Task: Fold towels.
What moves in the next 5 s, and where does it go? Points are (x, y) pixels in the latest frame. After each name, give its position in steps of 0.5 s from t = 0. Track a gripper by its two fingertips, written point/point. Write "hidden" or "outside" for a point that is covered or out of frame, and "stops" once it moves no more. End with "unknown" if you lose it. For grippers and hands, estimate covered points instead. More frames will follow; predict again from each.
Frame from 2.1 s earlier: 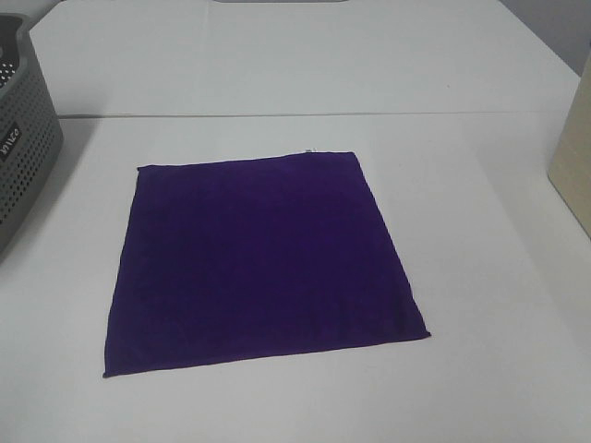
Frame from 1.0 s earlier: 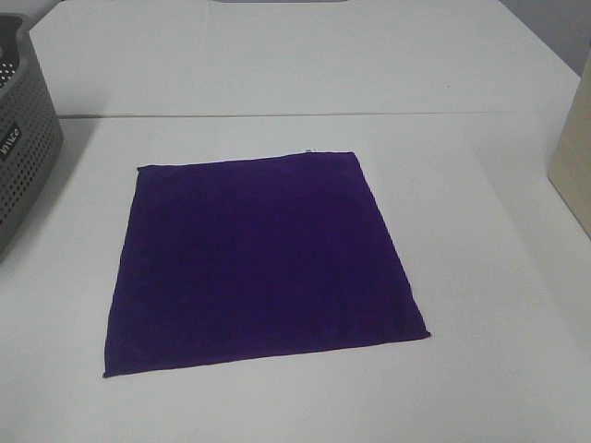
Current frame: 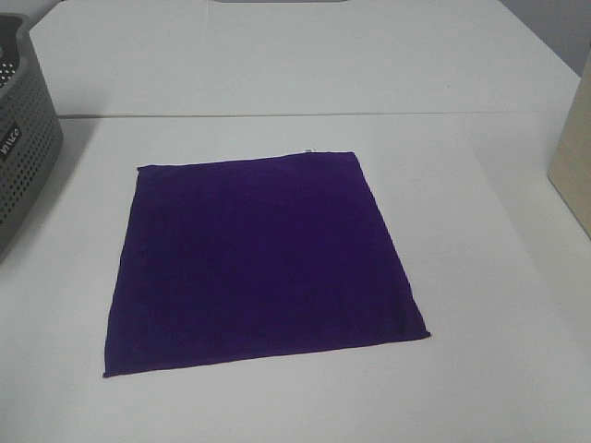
purple towel: (260, 264) (260, 264) (260, 264) (260, 264) (260, 264) (260, 264) (260, 264) (262, 263) (265, 261) (269, 258) (266, 241)
left gripper: outside outside outside (70, 339)/(14, 361) (114, 330)/(49, 354) (127, 317)/(65, 344) (136, 315)/(78, 343) (174, 322)/(124, 343) (185, 325)/(156, 337) (194, 326)/(185, 332) (187, 306)/(179, 312)
right gripper: outside (585, 233)/(589, 246) (474, 220)/(526, 231) (462, 227)/(498, 254) (454, 254)/(491, 273) (433, 268)/(475, 275) (419, 273)/(457, 284) (363, 298)/(402, 307) (368, 305)/(391, 311) (374, 310)/(382, 313) (380, 279)/(388, 283)

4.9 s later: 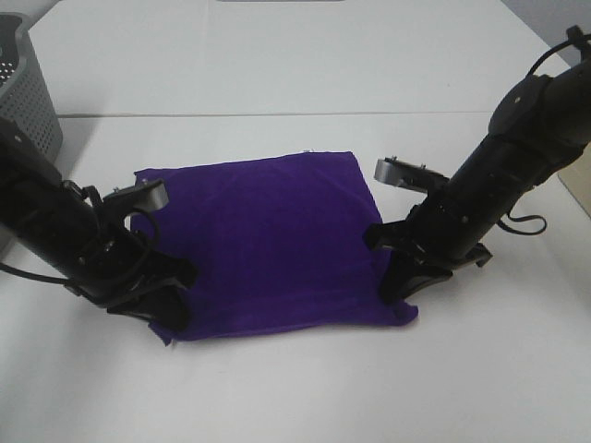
purple towel: (267, 246) (260, 207) (259, 189) (259, 186) (258, 186) (257, 186) (257, 186) (259, 186) (273, 186) (279, 183) (250, 179)
left gripper: (186, 320)/(177, 326) (199, 217)/(192, 222) (206, 167)/(198, 172) (197, 161)/(180, 166) (180, 168)/(148, 171) (164, 175)/(115, 176) (155, 182)/(106, 186) (166, 189)/(123, 198) (218, 193)/(177, 201) (210, 191)/(200, 193) (195, 138)/(188, 142)
right gripper: (383, 294)/(392, 298) (358, 182)/(365, 185) (348, 139)/(355, 142) (349, 136)/(365, 138) (353, 138)/(382, 136) (357, 139)/(399, 135) (364, 137)/(412, 133) (371, 139)/(421, 138) (373, 144)/(423, 142) (376, 124)/(429, 124) (377, 50)/(435, 59)

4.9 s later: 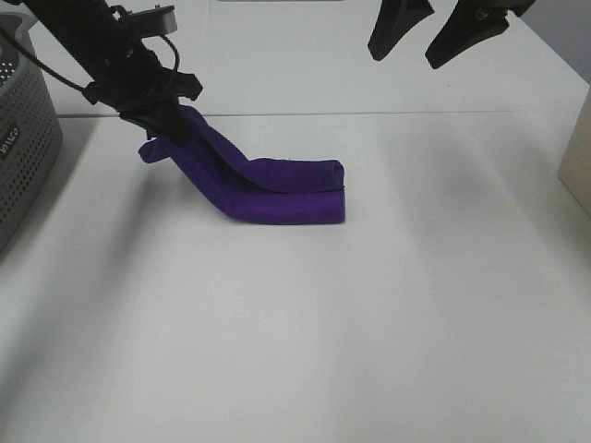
purple towel: (247, 178) (275, 182) (290, 187) (299, 192) (305, 195) (310, 196) (313, 197) stops
left gripper: (187, 138)/(179, 141) (252, 143)/(245, 147) (297, 145)/(280, 150) (332, 146)/(299, 152) (357, 159)/(321, 164) (374, 183)/(345, 186) (404, 181)/(369, 186) (411, 175)/(373, 179) (403, 202)/(371, 207) (416, 194)/(379, 201) (363, 125)/(322, 127)
right gripper: (376, 55)/(433, 64) (387, 19)/(446, 28) (389, 5)/(449, 16) (388, 2)/(448, 14) outside outside outside outside outside outside outside

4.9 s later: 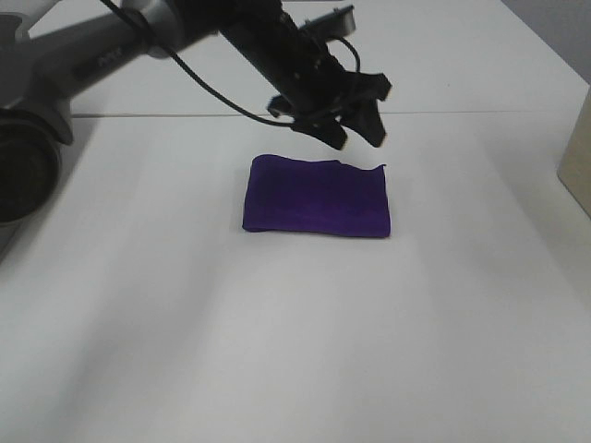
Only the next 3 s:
left gripper: (380, 142)/(340, 145) (251, 12)/(201, 12) outside outside outside outside outside

